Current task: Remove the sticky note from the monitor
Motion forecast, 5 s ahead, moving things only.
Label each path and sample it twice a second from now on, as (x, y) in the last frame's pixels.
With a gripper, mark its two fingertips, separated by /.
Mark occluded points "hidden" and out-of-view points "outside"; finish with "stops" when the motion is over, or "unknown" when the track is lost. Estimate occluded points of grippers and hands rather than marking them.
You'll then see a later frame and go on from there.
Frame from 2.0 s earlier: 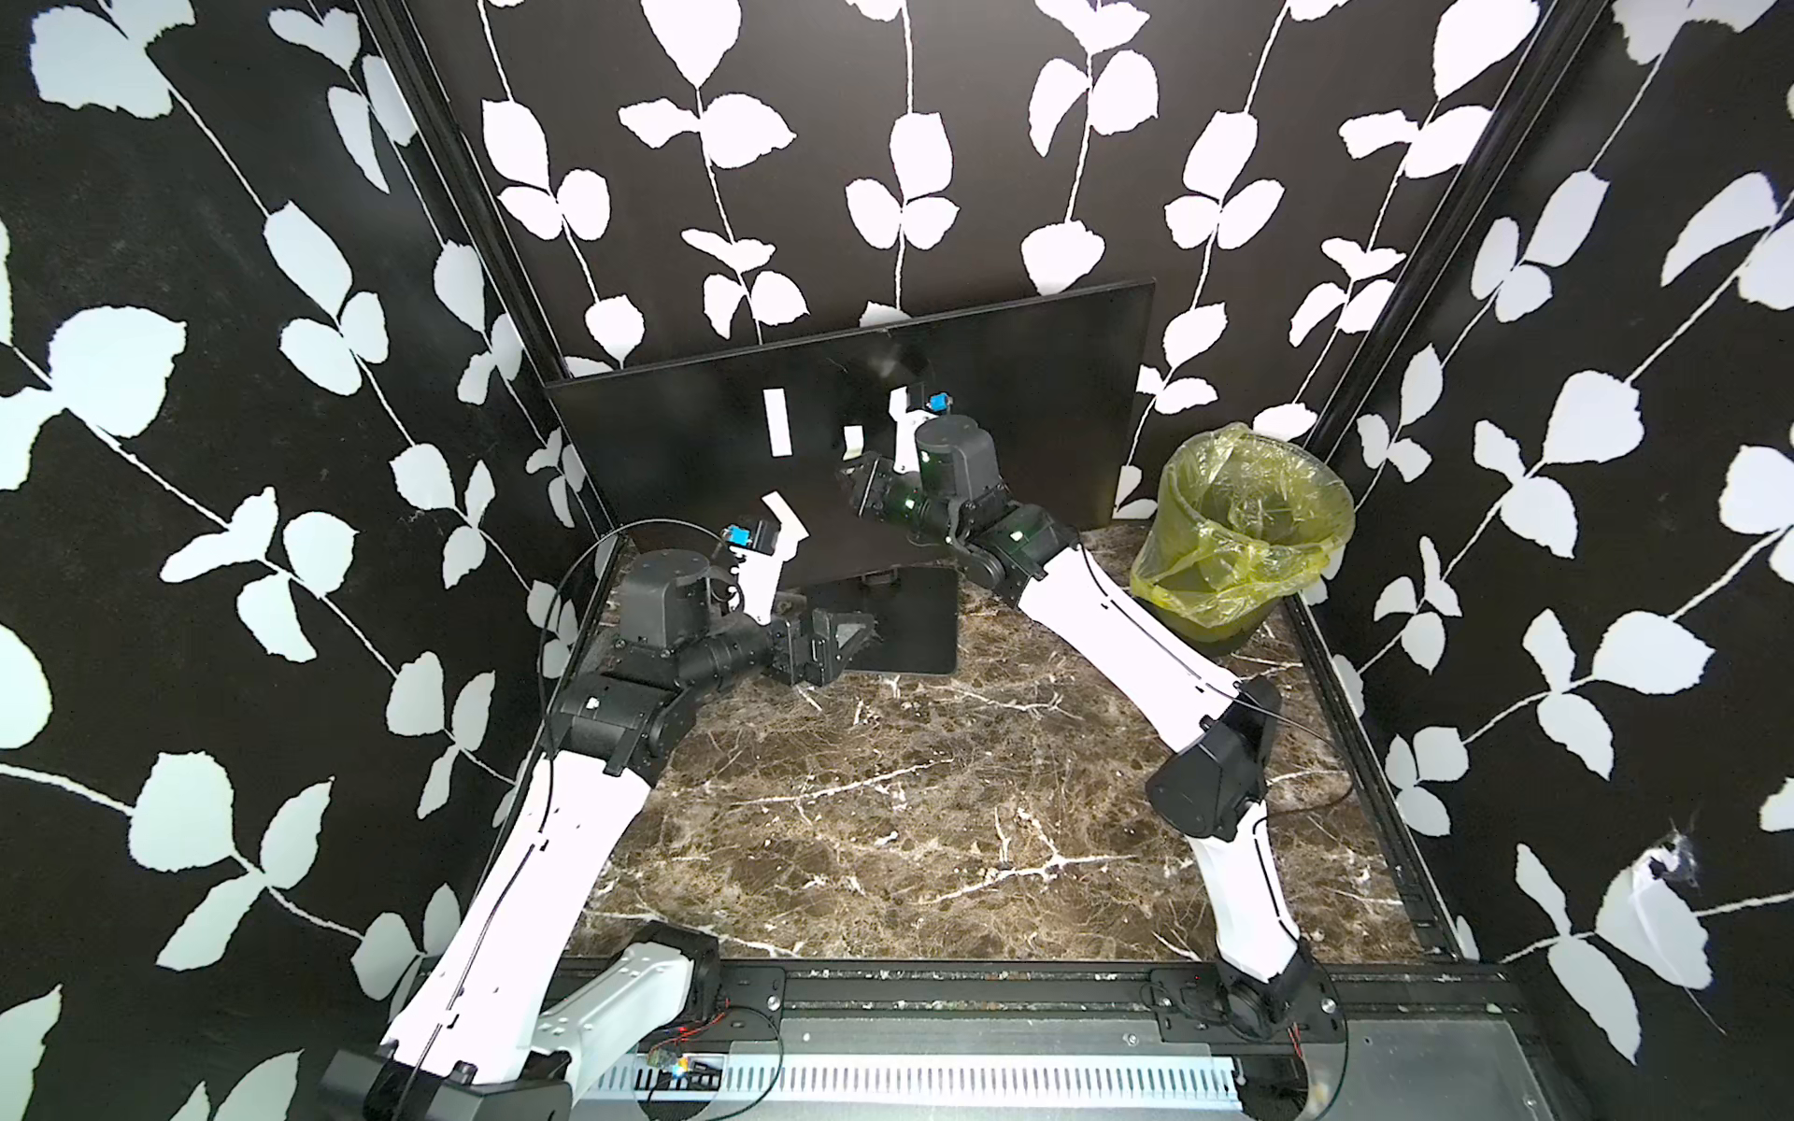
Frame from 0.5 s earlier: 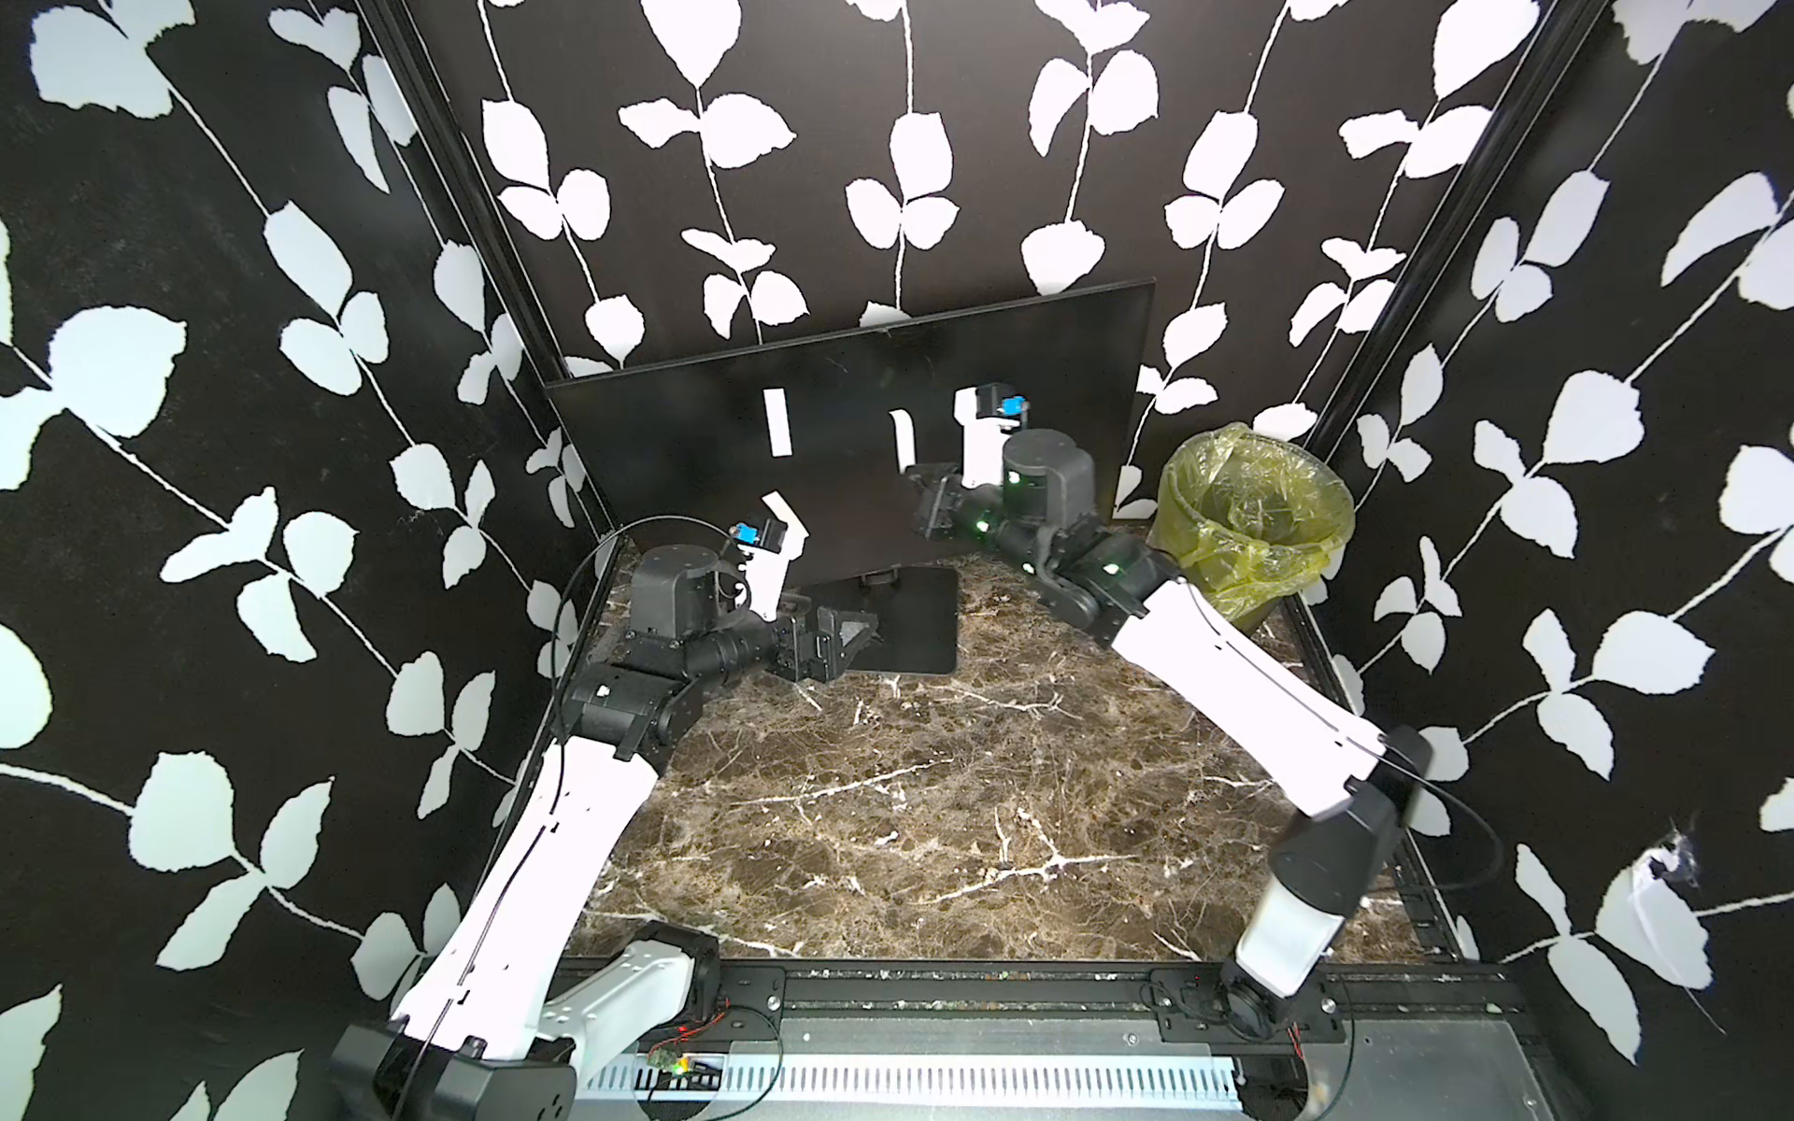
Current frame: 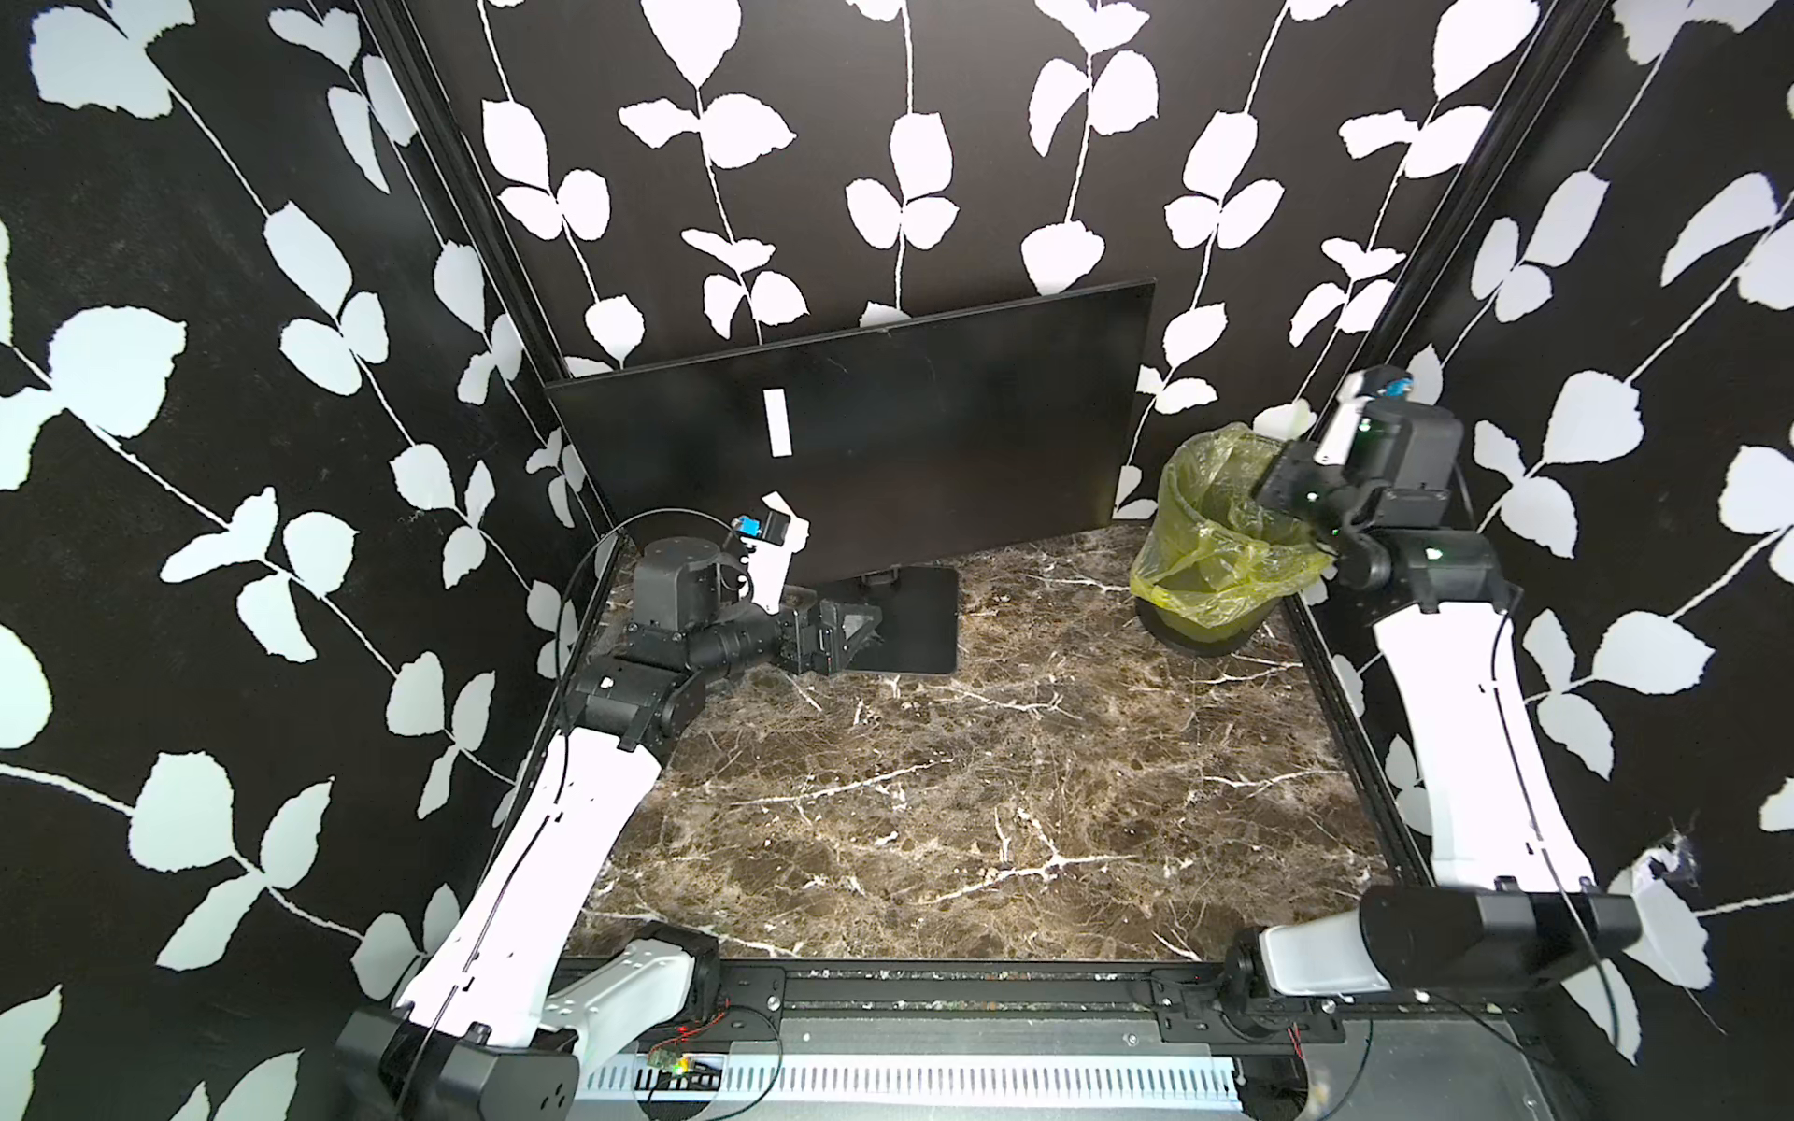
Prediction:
robot's left gripper: (820, 597)/(876, 614) (822, 590)/(877, 607) (822, 589)/(878, 605) (801, 594)/(861, 611) (787, 615)/(848, 626) stops
robot's right gripper: (1280, 464)/(1280, 464) (1270, 511)/(1280, 514) (1240, 495)/(1272, 503) (1028, 455)/(1057, 457) (843, 478)/(872, 481) (778, 467)/(807, 474) (776, 437)/(804, 447) (767, 451)/(794, 462) (761, 439)/(782, 449) (764, 437)/(782, 446) (781, 418)/(800, 429)

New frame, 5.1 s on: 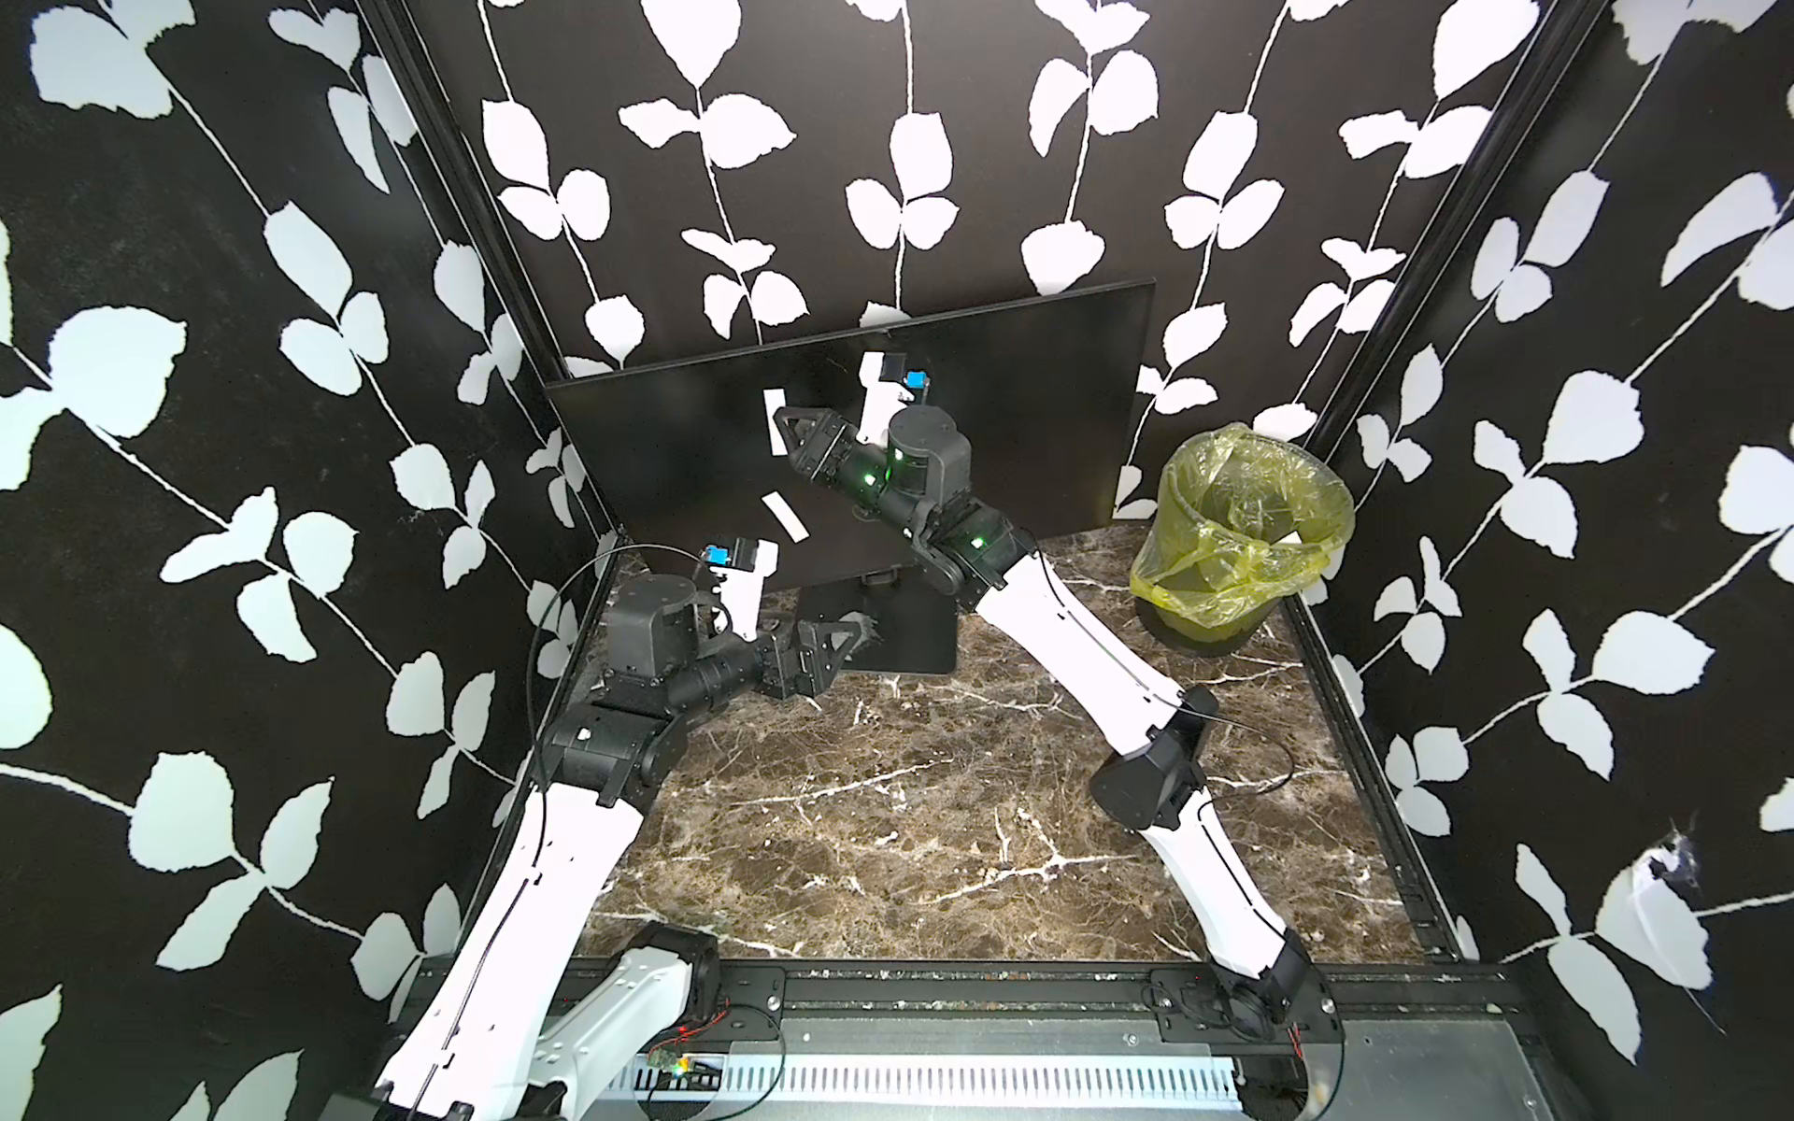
white sticky note: (776, 420) (776, 420) (776, 420) (776, 420) (781, 420) (811, 450) (1099, 428) hidden hidden hidden hidden
robot's left gripper: (798, 618)/(856, 629) (800, 619)/(858, 629) (802, 619)/(859, 629) (802, 619)/(860, 630) (802, 619)/(860, 630) (802, 619)/(859, 630) (806, 616)/(862, 627) (813, 604)/(867, 614) (808, 605)/(865, 614) (772, 603)/(831, 608) (765, 640)/(824, 641)
robot's right gripper: (781, 414)/(800, 425) (778, 423)/(797, 434) (770, 428)/(789, 438) (772, 432)/(785, 439) (780, 432)/(780, 432) (801, 470)/(801, 470) (1081, 445)/(1081, 445) (1299, 487)/(1300, 487) (1263, 486)/(1302, 497) (1137, 469)/(1178, 474) (906, 506)/(941, 505)

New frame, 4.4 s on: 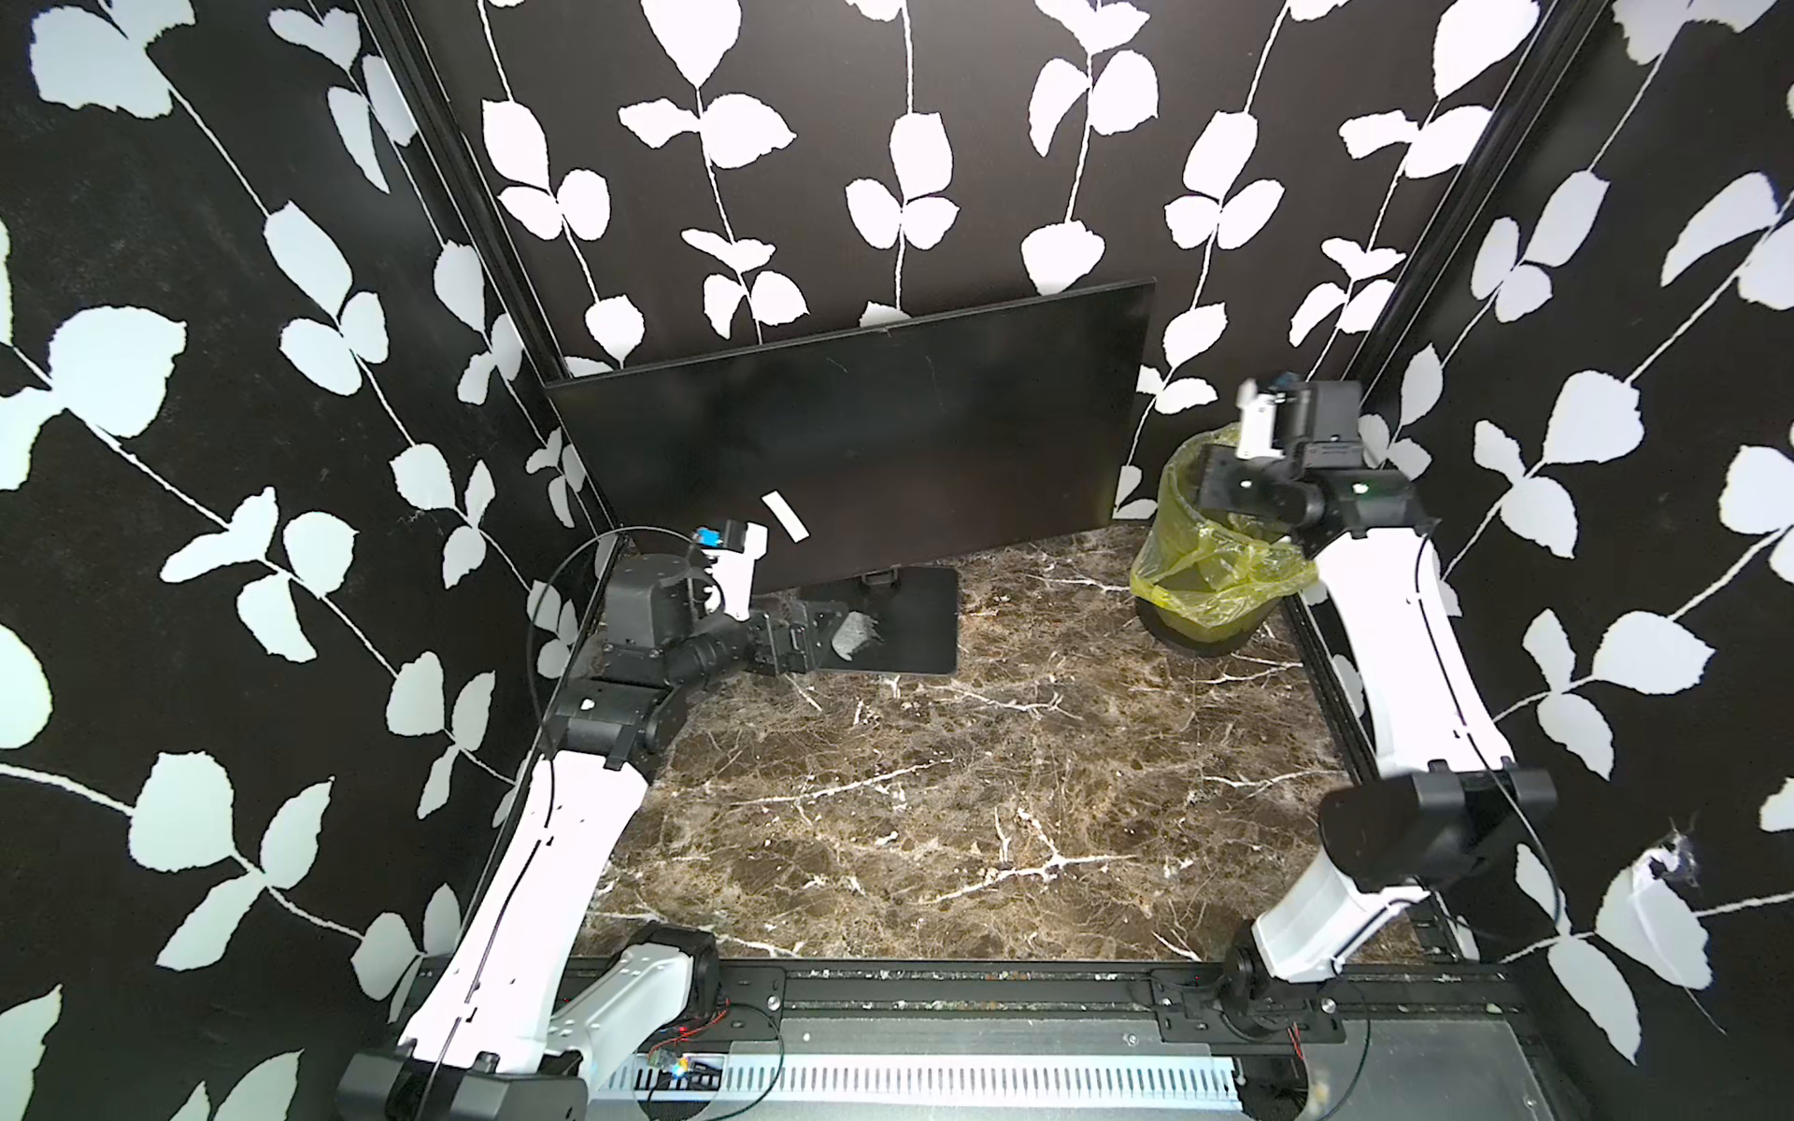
pale pink sticky note: (785, 516) (785, 516) (785, 516) (785, 516) (785, 516) (785, 516) (785, 516) (785, 516) (785, 516) (789, 512) (897, 503)
robot's left gripper: (784, 604)/(843, 610) (763, 628)/(823, 631) (770, 656)/(826, 655) stops
robot's right gripper: (1188, 476)/(1231, 483) (942, 487)/(977, 487) (829, 533)/(863, 538) (797, 536)/(828, 546) (787, 530)/(815, 544) (787, 523)/(814, 540) (778, 524)/(804, 541) (779, 522)/(798, 534) (786, 521)/(786, 521) (789, 522)/(789, 522) (849, 527)/(849, 527)

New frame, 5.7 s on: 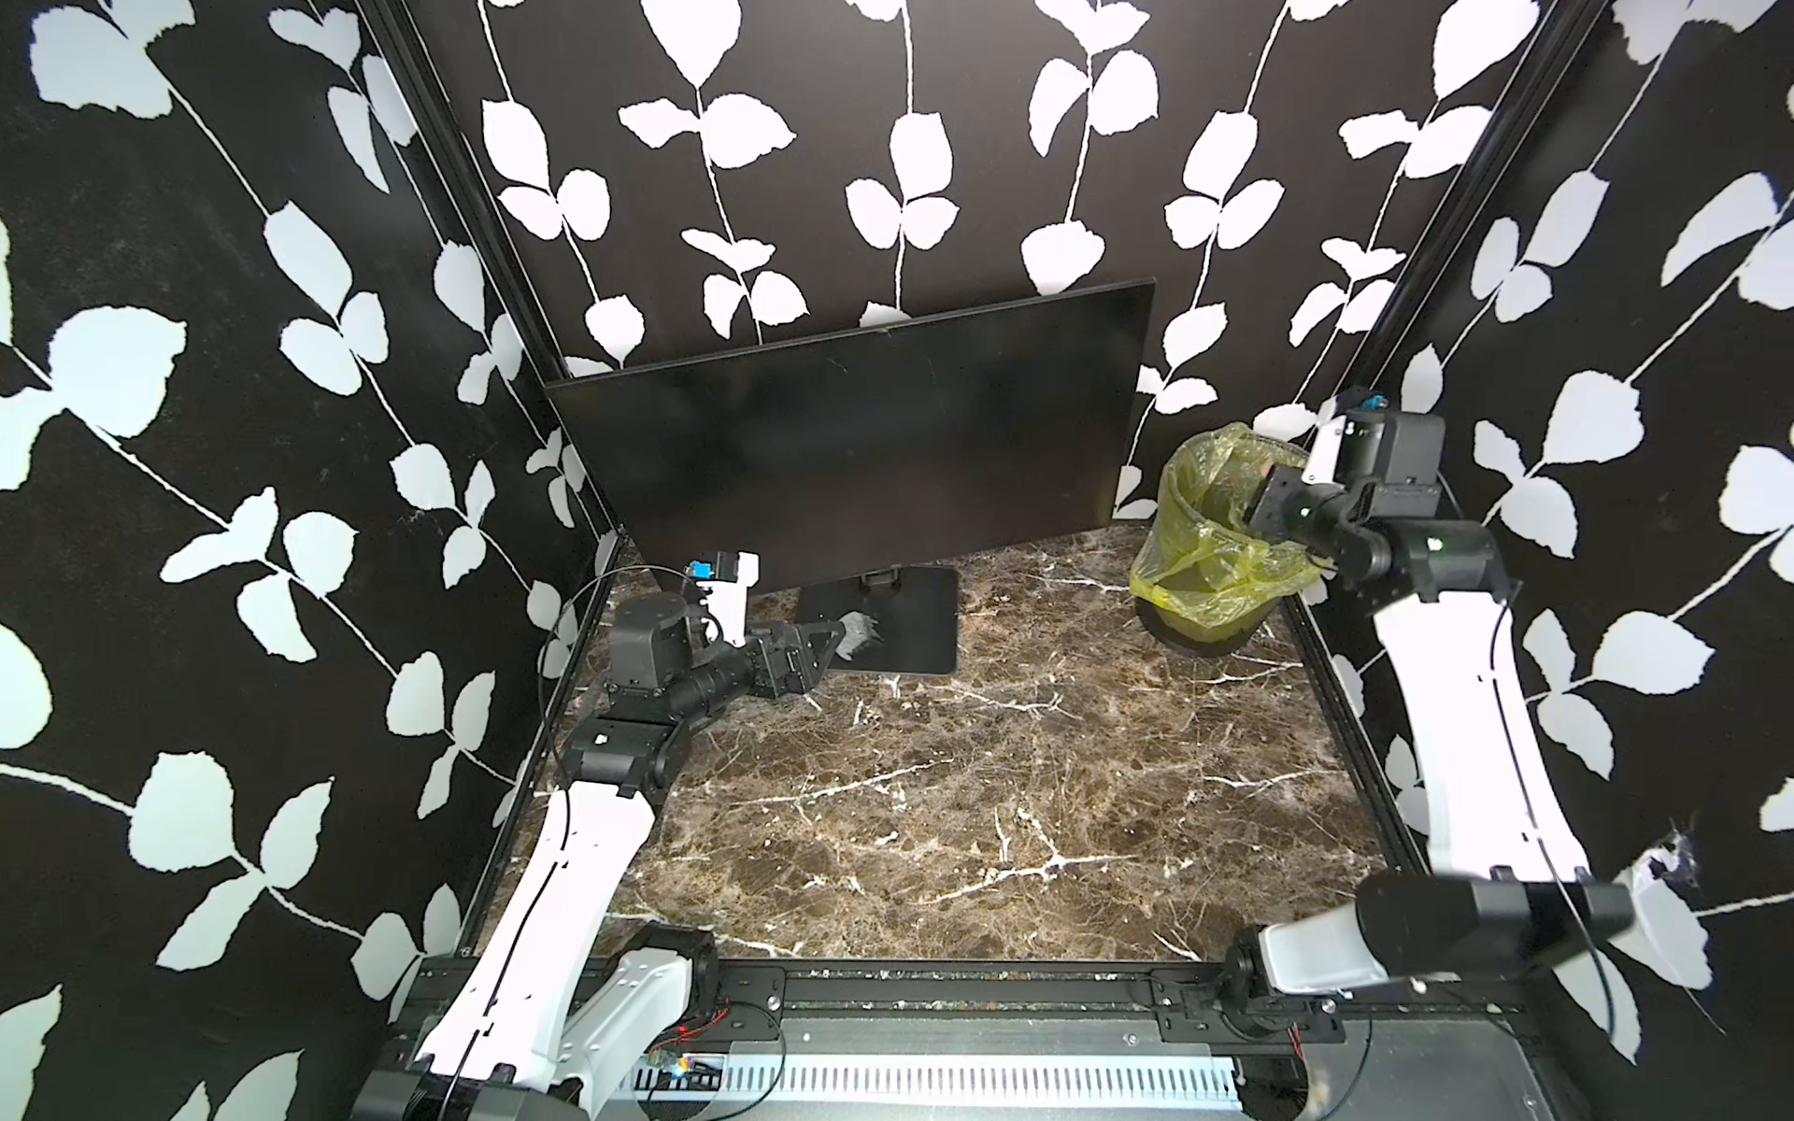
robot's right gripper: (1268, 498)/(1268, 498) (1246, 518)/(1297, 532) (1238, 505)/(1298, 518) (1188, 523)/(1238, 531) (1208, 547)/(1265, 555) (1232, 545)/(1297, 550) (1258, 550)/(1324, 559) (1247, 556)/(1307, 568) (1243, 545)/(1301, 556) (1213, 520)/(1270, 528) (1205, 541)/(1263, 542)

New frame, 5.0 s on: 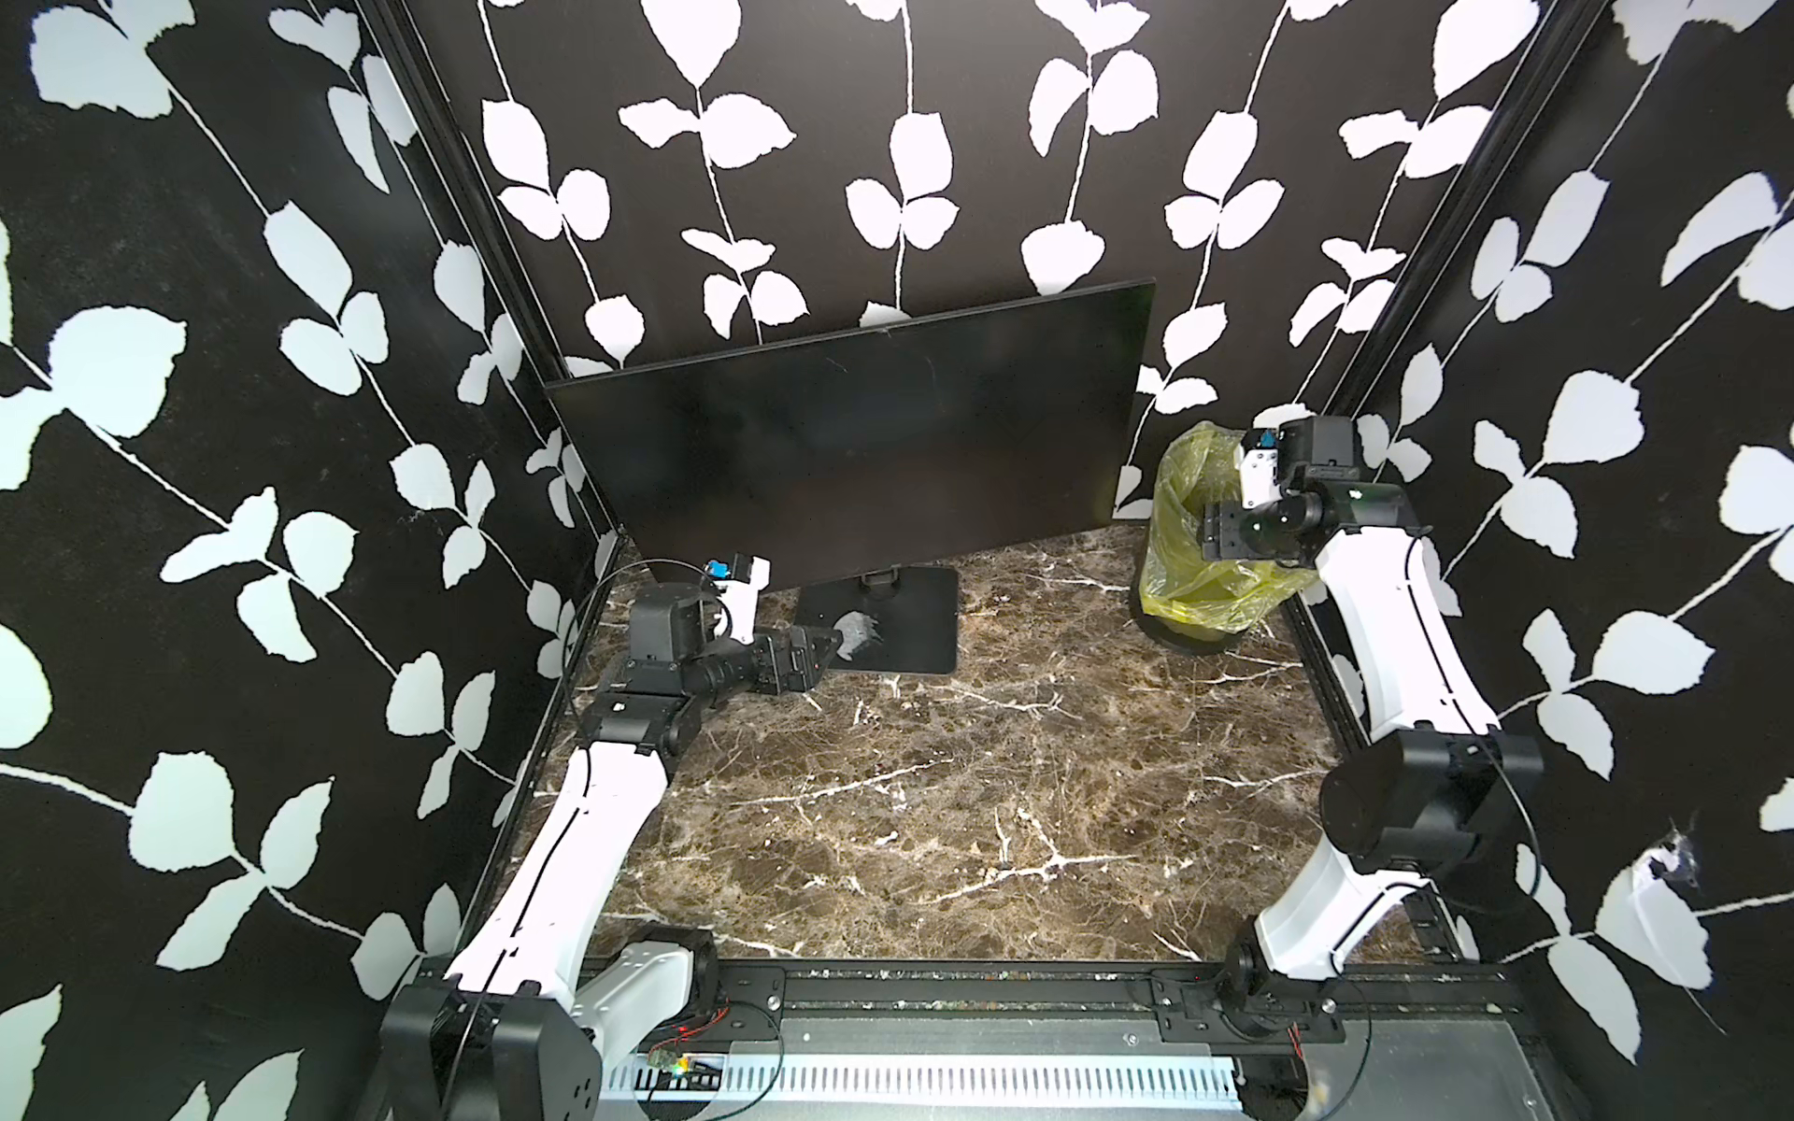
robot's right gripper: (1205, 541)/(1263, 542) (1232, 546)/(1293, 541) (1248, 553)/(1312, 546) (1261, 531)/(1329, 527) (1223, 528)/(1283, 527) (1225, 517)/(1284, 516) (1261, 552)/(1324, 549) (1272, 568)/(1335, 571) (1232, 586)/(1290, 593) (1177, 595)/(1225, 607) (1151, 628)/(1191, 642)

